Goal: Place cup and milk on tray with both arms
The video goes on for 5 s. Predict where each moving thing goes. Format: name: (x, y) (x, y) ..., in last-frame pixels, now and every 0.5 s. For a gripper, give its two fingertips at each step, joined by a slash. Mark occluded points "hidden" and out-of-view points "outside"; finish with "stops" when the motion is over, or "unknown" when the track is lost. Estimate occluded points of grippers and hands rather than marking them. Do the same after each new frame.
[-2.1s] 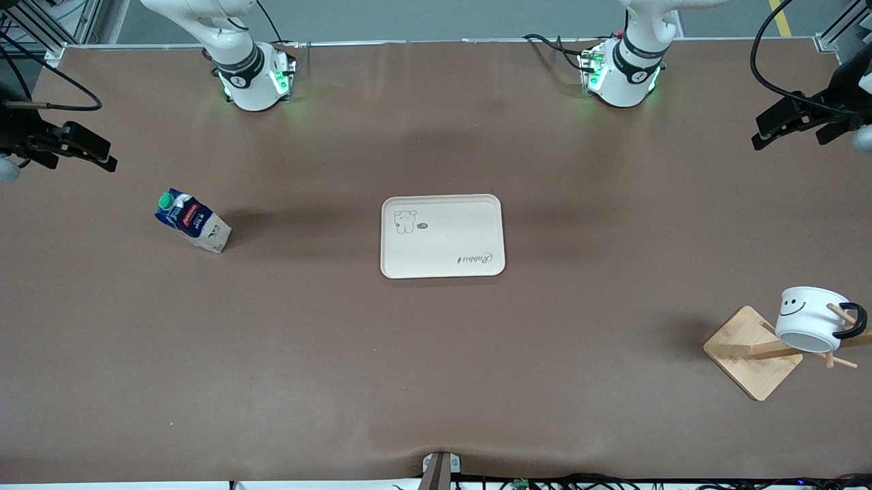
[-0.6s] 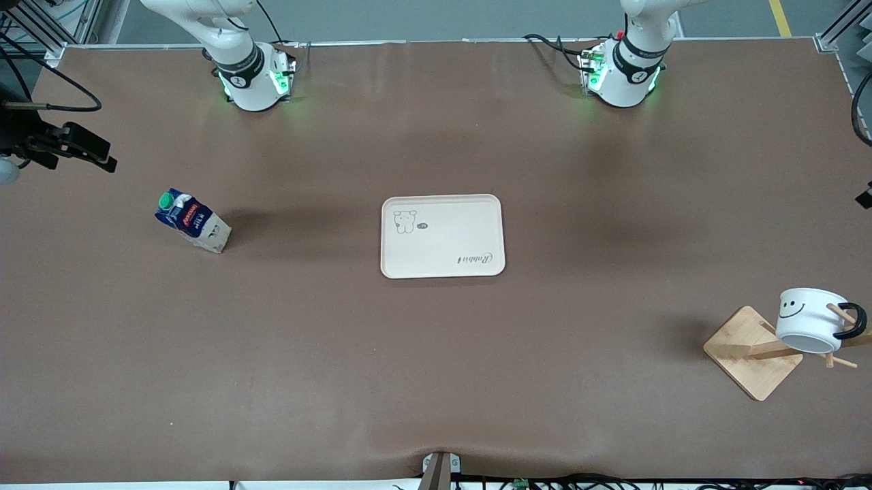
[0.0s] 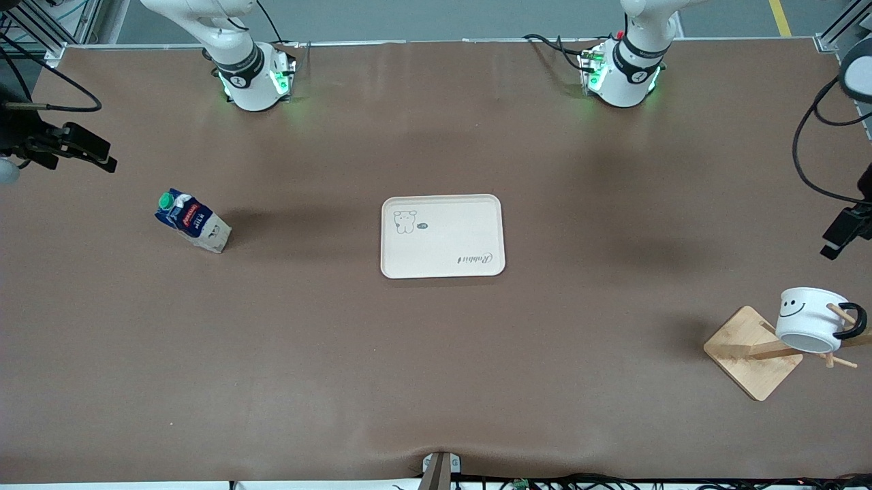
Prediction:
white smiley mug: (816, 320) (816, 320) (816, 320) (818, 320) (813, 314) (780, 304) (715, 277) (640, 250) (556, 224) (497, 216) (477, 226)
robot's left gripper: (831, 256)/(864, 237) (791, 295)/(824, 280) (797, 310)/(827, 297) (802, 319)/(816, 313) (797, 323)/(799, 322) (751, 309)/(753, 308) (695, 273)/(697, 273) (623, 242)/(626, 242) (533, 217)/(535, 216) (485, 211)/(486, 211) (460, 229)/(462, 228)
robot's right gripper: (58, 164)/(112, 167) (58, 164)/(112, 167) (58, 165)/(112, 167) (56, 165)/(110, 168) (56, 165)/(110, 168) (57, 166)/(111, 169) (58, 166)/(111, 170) (58, 167)/(112, 170) (58, 167)/(112, 171) (60, 170)/(113, 173) (76, 194)/(127, 196)

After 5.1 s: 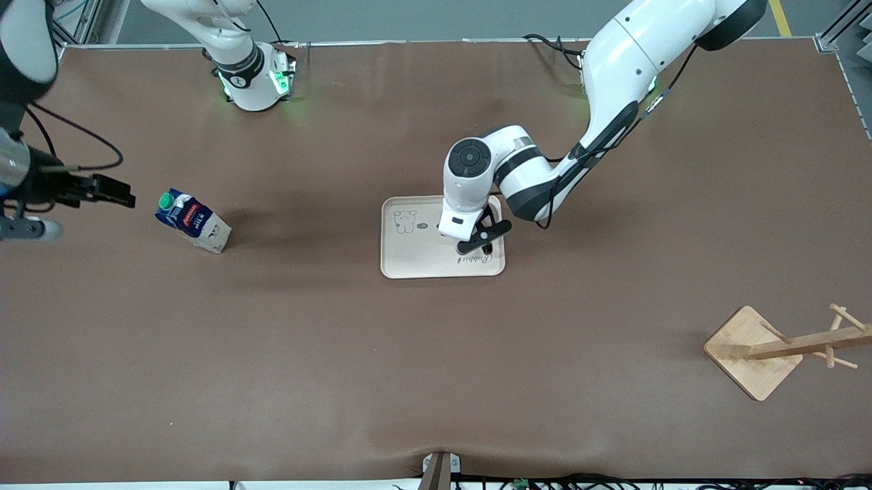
blue and white milk carton: (193, 222) (193, 222) (193, 222) (193, 222) (193, 222) (193, 222) (193, 221) (191, 218) (243, 225) (336, 227) (370, 224)
robot's left gripper: (461, 230)/(463, 229) (459, 231)/(464, 228) (454, 254)/(482, 238) (536, 261)/(577, 240) (658, 263)/(705, 245) (754, 232)/(809, 218) (777, 196)/(839, 183) (801, 160)/(866, 153) (798, 148)/(863, 142) (792, 150)/(856, 144) (803, 153)/(867, 145)
robot's right gripper: (80, 202)/(131, 202) (92, 228)/(140, 223) (121, 205)/(160, 214) (144, 192)/(185, 202) (151, 194)/(191, 203) (155, 194)/(195, 203) (162, 195)/(191, 203) (161, 194)/(185, 200) (215, 194)/(239, 198) (317, 194)/(341, 198) (350, 196)/(373, 200)

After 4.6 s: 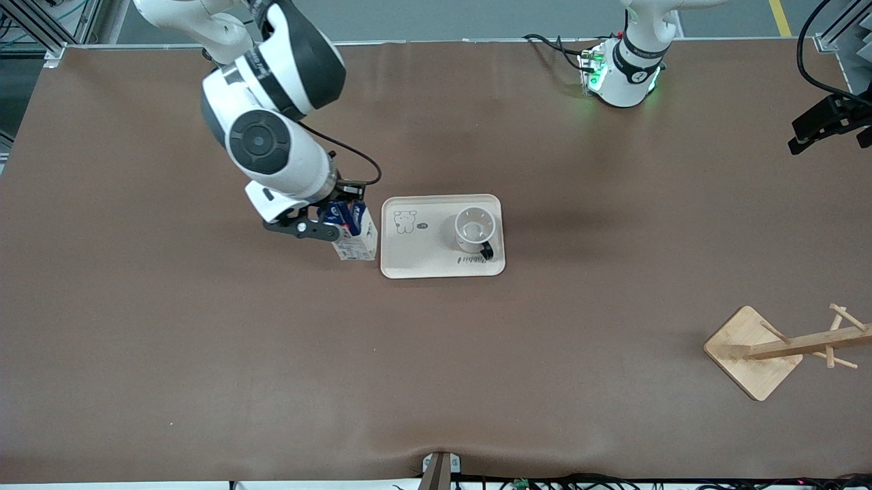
blue and white milk carton: (349, 227) (373, 224) (398, 220) (411, 218) stops
robot's left gripper: (793, 150)/(856, 144) (804, 153)/(868, 145) (806, 154)/(869, 145) (804, 154)/(868, 146) (804, 154)/(867, 146) (803, 154)/(866, 146) (802, 152)/(865, 144) (769, 152)/(829, 141) (740, 151)/(799, 141) (736, 153)/(794, 144) (730, 155)/(788, 146)
robot's right gripper: (324, 193)/(349, 197) (355, 195)/(378, 200) (381, 192)/(403, 197) (397, 197)/(423, 204) (399, 204)/(436, 214) (389, 185)/(429, 196) (358, 195)/(400, 211) (275, 189)/(317, 213) (176, 186)/(221, 213) (84, 167)/(139, 172) (74, 135)/(128, 141)

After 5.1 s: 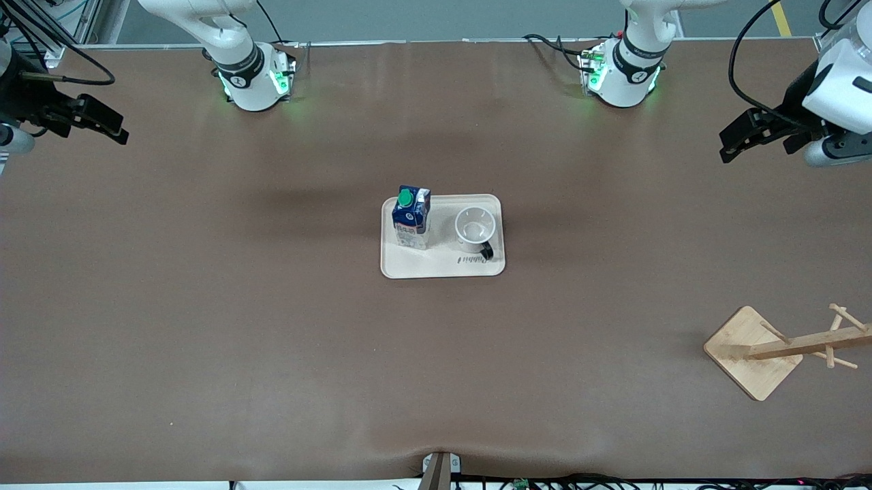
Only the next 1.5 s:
robot's left gripper: (725, 158)/(783, 149) (717, 177)/(774, 169) (723, 173)/(781, 165) (728, 168)/(786, 159)
robot's right gripper: (71, 133)/(124, 139) (65, 146)/(119, 151) (53, 153)/(107, 154) (49, 154)/(103, 156)

